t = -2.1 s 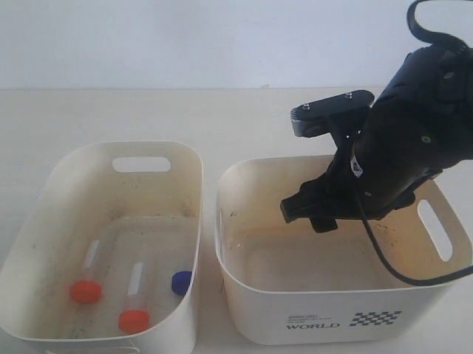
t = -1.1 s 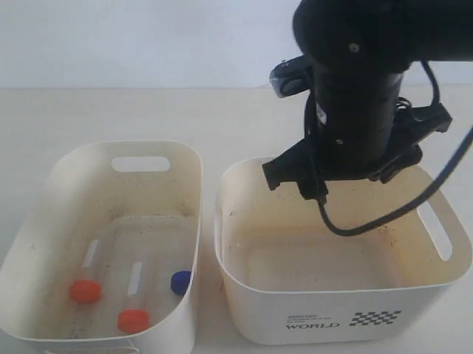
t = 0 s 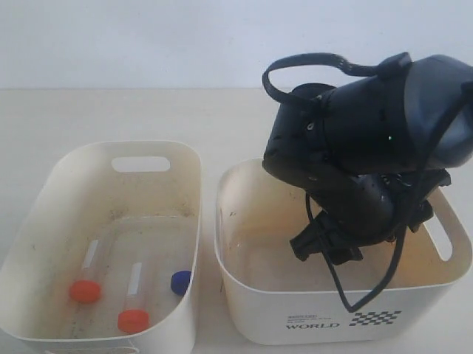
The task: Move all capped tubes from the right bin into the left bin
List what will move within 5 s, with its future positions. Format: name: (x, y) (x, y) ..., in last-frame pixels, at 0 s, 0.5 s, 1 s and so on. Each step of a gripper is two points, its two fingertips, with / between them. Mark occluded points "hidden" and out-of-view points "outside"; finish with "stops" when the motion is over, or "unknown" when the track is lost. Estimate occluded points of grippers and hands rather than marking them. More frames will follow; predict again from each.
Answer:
robot's right gripper: (358, 253)/(409, 227) (354, 257)/(402, 232) (349, 247)/(397, 227) (351, 262)/(397, 241) (374, 255)/(377, 254) (386, 244)/(387, 243) (392, 190)/(392, 190) (343, 225)/(387, 212) (342, 269)/(400, 248) (344, 282)/(401, 260) (344, 280)/(400, 258)

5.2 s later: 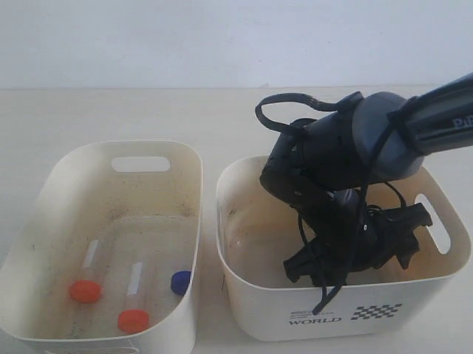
blue-capped clear tube: hidden hidden hidden (398, 223) (391, 189) (209, 167) (147, 226) (146, 238) (149, 235) stops
orange-capped clear tube: (137, 294) (137, 294) (137, 294) (137, 294) (137, 294) (137, 294) (131, 296) (126, 297) (127, 298) stops
robot's right gripper: (347, 288)/(402, 265) (354, 289)/(400, 267) (379, 287)/(402, 274) (380, 234)/(407, 223) (379, 187)/(410, 178) (198, 154)/(231, 157) (45, 160)/(144, 170) (114, 154)/(121, 154) (129, 159)/(134, 160) (149, 141)/(155, 140) (382, 180)/(385, 181)

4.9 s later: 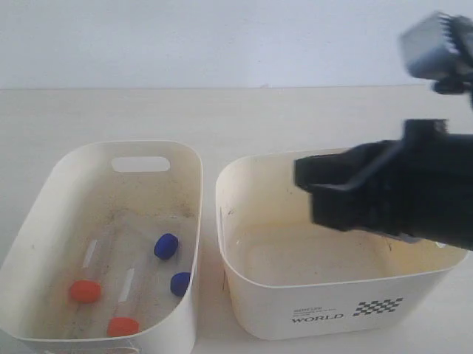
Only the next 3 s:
robot's right gripper: (301, 165)/(304, 165) outside outside outside stops

